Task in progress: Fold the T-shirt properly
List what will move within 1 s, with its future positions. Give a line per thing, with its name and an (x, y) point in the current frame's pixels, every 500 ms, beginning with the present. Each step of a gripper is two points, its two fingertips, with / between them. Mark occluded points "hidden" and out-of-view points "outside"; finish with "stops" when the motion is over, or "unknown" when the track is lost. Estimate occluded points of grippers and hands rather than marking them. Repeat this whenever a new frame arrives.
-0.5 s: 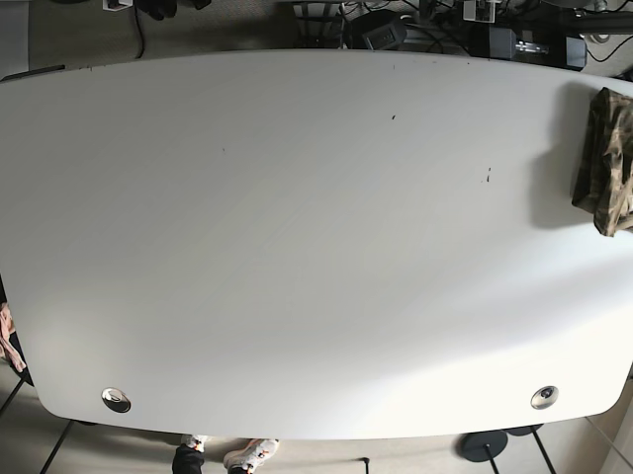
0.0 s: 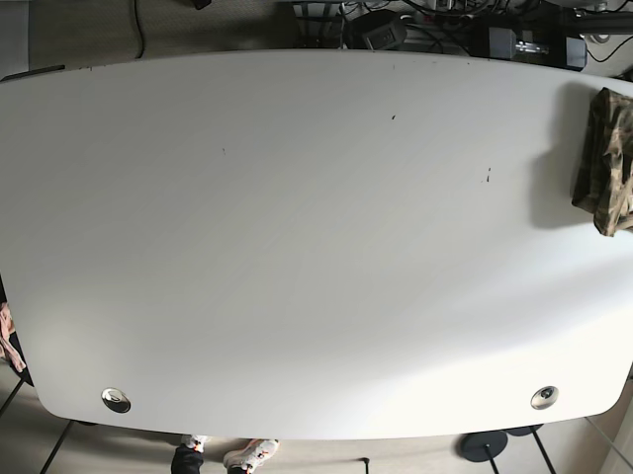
robot's left gripper: outside outside (436, 8)/(414, 9)
robot's right gripper: outside (218, 9)/(211, 10) (217, 25)/(210, 25)

